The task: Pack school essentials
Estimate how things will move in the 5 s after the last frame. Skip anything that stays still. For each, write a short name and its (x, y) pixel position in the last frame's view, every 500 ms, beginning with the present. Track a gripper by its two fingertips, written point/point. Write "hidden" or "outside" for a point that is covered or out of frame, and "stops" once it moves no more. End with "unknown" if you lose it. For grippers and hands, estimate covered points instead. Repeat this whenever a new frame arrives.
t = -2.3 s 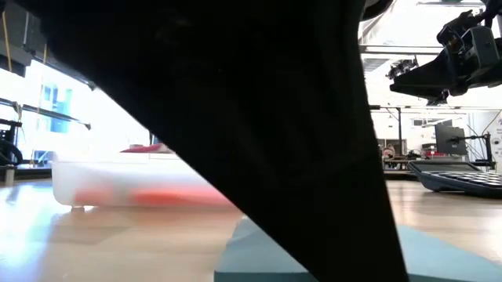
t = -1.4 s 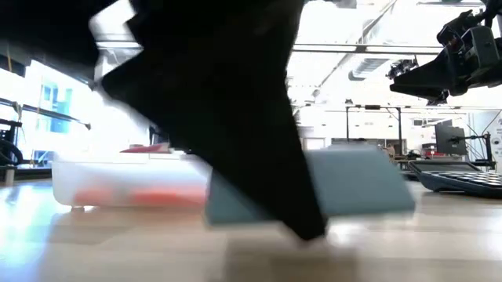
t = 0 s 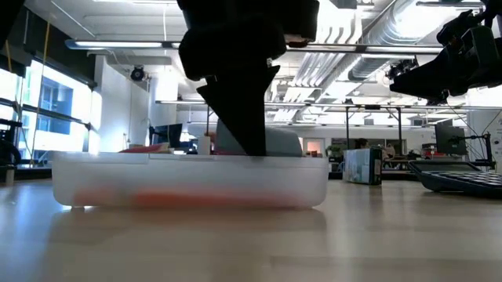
robot's left gripper: (255, 146)/(265, 166) (259, 132)/(280, 152) (255, 61)/(280, 70) (230, 69)/(251, 70) (221, 81)/(236, 80) (230, 74)/(245, 71) (214, 103)/(229, 104) (195, 92)/(210, 85) (186, 77)/(195, 65) stops
robot's right gripper: (394, 82)/(391, 88) (394, 82)/(391, 88) (394, 82)/(391, 88) (394, 82)/(391, 88) (394, 82)/(391, 88) (394, 82)/(391, 88) (394, 82)/(391, 88) (391, 60)/(388, 68) (394, 25)/(396, 33) (386, 59)/(396, 65) (371, 97)/(383, 104)

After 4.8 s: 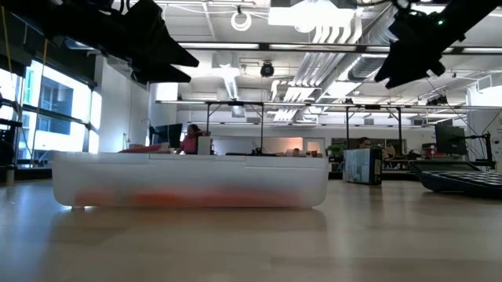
yellow and green crayon box: (362, 166) (362, 166) (362, 166) (362, 166) (361, 166) (335, 135) (302, 97) (269, 58) (223, 55) (206, 91) (212, 130)
robot's left gripper: (187, 75)/(196, 64) (186, 78)/(195, 68) (186, 78)/(195, 68) (186, 78)/(195, 68) (186, 79)/(195, 69) (186, 80)/(195, 68) (183, 86)/(197, 63) (173, 104)/(189, 83) (169, 97)/(185, 78) (168, 93)/(182, 75) (164, 73)/(176, 48)
robot's right gripper: (376, 81)/(386, 88) (366, 119)/(380, 125) (354, 146)/(369, 149) (355, 162)/(370, 164) (360, 163)/(365, 164) (347, 153)/(350, 153) (313, 99)/(315, 100) (277, 56)/(278, 57) (231, 59)/(232, 56) (214, 91)/(215, 85) (226, 128)/(226, 122)

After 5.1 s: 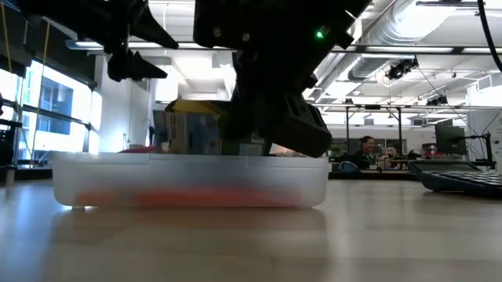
yellow and green crayon box: (213, 137) (214, 150) (215, 161) (215, 163) (215, 163) (215, 163) (215, 163) (215, 163) (216, 163) stops
robot's left gripper: (164, 71)/(176, 47) (161, 76)/(172, 55) (160, 78)/(171, 57) (158, 59)/(158, 34) (152, 73)/(153, 55) (132, 117)/(138, 109) (119, 131)/(120, 113) (103, 153)/(89, 124) (75, 183)/(64, 160) (81, 204)/(77, 187) (83, 204)/(80, 186)
robot's right gripper: (227, 134)/(226, 128) (224, 145)/(224, 129) (206, 81)/(211, 68) (281, 64)/(284, 51) (319, 98)/(323, 87) (306, 134)/(312, 131) (268, 132)/(273, 132) (266, 147)/(270, 151) (266, 172)/(270, 176) (266, 173)/(270, 177) (264, 149)/(268, 154)

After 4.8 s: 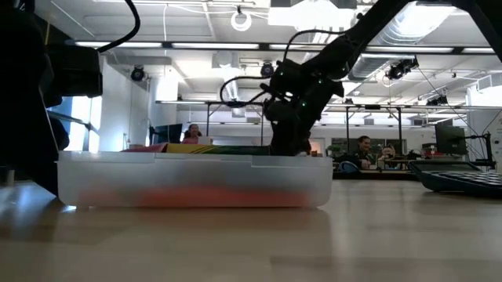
translucent pencil case with teal lid: (195, 180) (195, 180) (195, 180) (196, 180) (205, 180) (209, 177) (206, 174) (204, 170) (207, 161) (210, 153) (212, 144)
robot's left gripper: (83, 204)/(80, 186) (84, 204)/(80, 187) (85, 203)/(80, 187) (89, 201)/(78, 188) (105, 198)/(96, 189) (122, 195)/(113, 188) (120, 194)/(112, 183) (131, 195)/(144, 187) (134, 194)/(149, 184) (137, 191)/(153, 181) (144, 183)/(164, 173)
robot's right gripper: (266, 163)/(270, 168) (259, 149)/(261, 153) (260, 152)/(262, 155) (262, 163)/(265, 165) (264, 164)/(265, 165) (271, 166)/(272, 166) (272, 151)/(272, 151) (271, 141)/(271, 141) (272, 129)/(272, 129) (274, 108)/(274, 108) (276, 86)/(276, 86)

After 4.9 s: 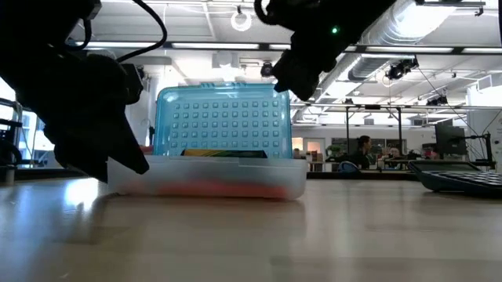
yellow and green crayon box: (224, 164) (227, 163) (224, 165) (222, 165) (214, 165) (207, 163) stops
translucent pencil case with teal lid: (212, 146) (215, 139) (212, 139) (211, 137) (204, 137) (193, 141) stops
robot's left gripper: (142, 186)/(160, 176) (147, 180)/(168, 170) (149, 176)/(172, 165) (145, 182)/(164, 169) (129, 192)/(140, 183) (103, 173)/(101, 173) (48, 147)/(34, 160) (81, 85)/(73, 104) (154, 85)/(154, 89) (169, 93)/(169, 90) (168, 91)/(168, 90)
robot's right gripper: (275, 90)/(276, 89) (275, 83)/(276, 82) (274, 87)/(275, 86) (274, 84)/(275, 83) (273, 80)/(274, 79) (273, 74)/(274, 73) stops

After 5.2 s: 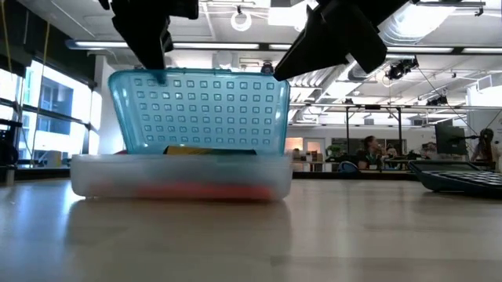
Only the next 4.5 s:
translucent pencil case with teal lid: (191, 139) (189, 154) (188, 165) (189, 166) (192, 167) (198, 167) stops
robot's left gripper: (167, 88)/(166, 87) (161, 82)/(161, 82) (145, 72)/(145, 72) (161, 119)/(161, 119) (161, 153)/(161, 153) (176, 132)/(176, 132) (190, 64)/(190, 64) (171, 80)/(171, 80) (149, 67)/(149, 67) (137, 59)/(137, 59)
robot's right gripper: (275, 77)/(276, 74) (271, 64)/(273, 61) (262, 58)/(264, 57) (244, 108)/(247, 107) (238, 145)/(241, 144) (244, 123)/(246, 120) (275, 106)/(276, 103) (305, 99)/(307, 98) (346, 64)/(348, 65) (369, 81)/(370, 83)

